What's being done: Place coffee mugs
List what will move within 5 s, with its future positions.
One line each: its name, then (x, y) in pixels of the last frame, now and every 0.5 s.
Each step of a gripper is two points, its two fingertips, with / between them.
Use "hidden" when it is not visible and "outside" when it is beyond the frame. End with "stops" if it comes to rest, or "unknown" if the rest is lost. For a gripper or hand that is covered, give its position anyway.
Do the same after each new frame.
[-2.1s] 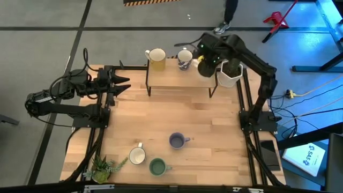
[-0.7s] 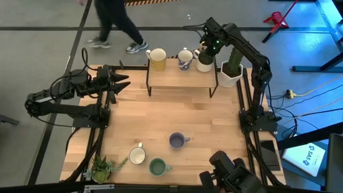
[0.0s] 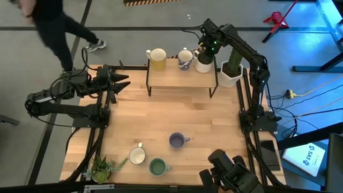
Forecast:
white striped mug: (138, 155) (138, 155) (138, 155) (138, 155) (140, 152) (144, 144) (150, 132) (152, 119) stops
robot's left gripper: (129, 77)/(131, 82) (131, 93)/(130, 98) (125, 122)/(123, 126) (132, 140)/(132, 145) (136, 146)/(137, 150) (138, 147)/(138, 147) (148, 126)/(148, 126) (152, 112)/(152, 112) (152, 111)/(152, 112) (155, 110)/(155, 114) (144, 98)/(145, 104)
robot's right gripper: (208, 56)/(209, 54) (207, 45)/(210, 40) (208, 54)/(210, 48) (204, 61)/(205, 54) (203, 62)/(204, 56) (201, 67)/(202, 60) (196, 78)/(196, 71) (193, 90)/(193, 83) (193, 92)/(193, 85) (188, 100)/(187, 93) (169, 113)/(167, 106)

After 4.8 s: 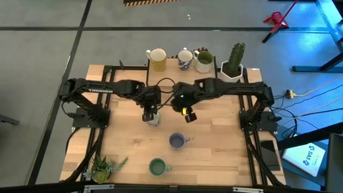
white striped mug: (153, 117) (153, 117) (153, 117) (153, 117) (155, 117) (158, 118) (161, 116) (164, 104) (168, 86) (171, 77) (170, 75)
robot's left gripper: (154, 106)/(155, 111) (131, 91)/(134, 96) (124, 88)/(128, 92) (125, 87)/(129, 91) (125, 86)/(129, 91) (125, 86)/(128, 90) (125, 85)/(128, 90) (124, 84)/(128, 89) stops
robot's right gripper: (176, 111)/(174, 104) (163, 110)/(163, 104) (157, 111)/(157, 105) (157, 113)/(157, 107) (159, 116)/(159, 110) (160, 114)/(160, 112) (162, 113)/(162, 113) (164, 99)/(164, 99) (168, 76)/(168, 76) (173, 69)/(173, 69) (172, 68)/(172, 68)

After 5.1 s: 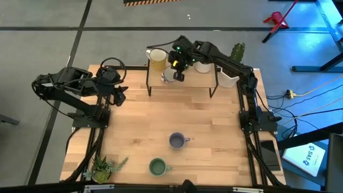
white striped mug: (169, 75) (168, 74) (166, 73) (166, 72) (166, 72) (160, 73) stops
robot's right gripper: (172, 67)/(172, 67) (171, 67)/(171, 67) (169, 67)/(169, 63) (175, 62)/(176, 58) (177, 69)/(177, 69) (168, 69)/(168, 69) (164, 66)/(164, 66) (185, 96)/(185, 96) (190, 127)/(188, 122) (180, 136)/(178, 130) (179, 134)/(179, 134)

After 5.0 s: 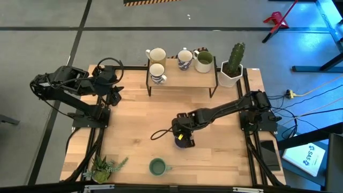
purple mug: (182, 141) (180, 102) (184, 79) (182, 78) (181, 77) (179, 75) stops
robot's left gripper: (120, 82)/(124, 87) (120, 82)/(124, 87) (120, 81)/(123, 87) (120, 80)/(123, 86) (119, 80)/(123, 85) (116, 77)/(120, 83) stops
robot's right gripper: (179, 134)/(179, 134) (177, 104)/(177, 104) (186, 70)/(186, 70) (182, 71)/(182, 71) (181, 69)/(181, 69) (180, 70)/(180, 67) (180, 64)/(181, 60) (198, 52)/(198, 50) (194, 55)/(194, 55) (189, 54)/(189, 54) (189, 52)/(189, 52)

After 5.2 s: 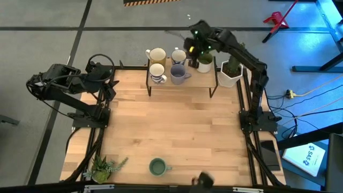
green mug: (158, 167) (158, 167) (160, 166) (161, 166) (163, 166) (176, 147) (197, 107) (205, 82) (207, 78) stops
robot's right gripper: (186, 55)/(186, 55) (169, 110)/(169, 110) (159, 151)/(158, 147) (161, 161)/(159, 155) (165, 158)/(164, 154) (174, 144)/(174, 144) (198, 99)/(198, 99) (205, 74)/(205, 74) (206, 71)/(206, 71) (206, 71)/(205, 70) (204, 68)/(204, 64)

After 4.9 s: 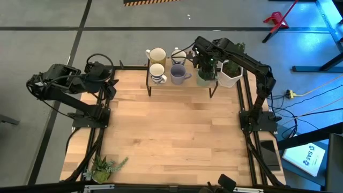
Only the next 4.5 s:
robot's left gripper: (114, 76)/(118, 80) (114, 75)/(119, 80) (125, 70)/(128, 76) (128, 81)/(128, 88) (126, 93)/(125, 99) (130, 101)/(129, 106) (131, 103)/(130, 108) (131, 101)/(130, 106) (132, 103)/(132, 108) (135, 111)/(133, 116)
robot's right gripper: (204, 69)/(204, 65) (203, 66)/(203, 62) (233, 54)/(234, 48) (249, 78)/(250, 73) (237, 90)/(239, 86) (224, 96)/(225, 92) (218, 108)/(218, 104) (216, 109)/(216, 105) (215, 112)/(215, 108) (215, 113)/(215, 109)

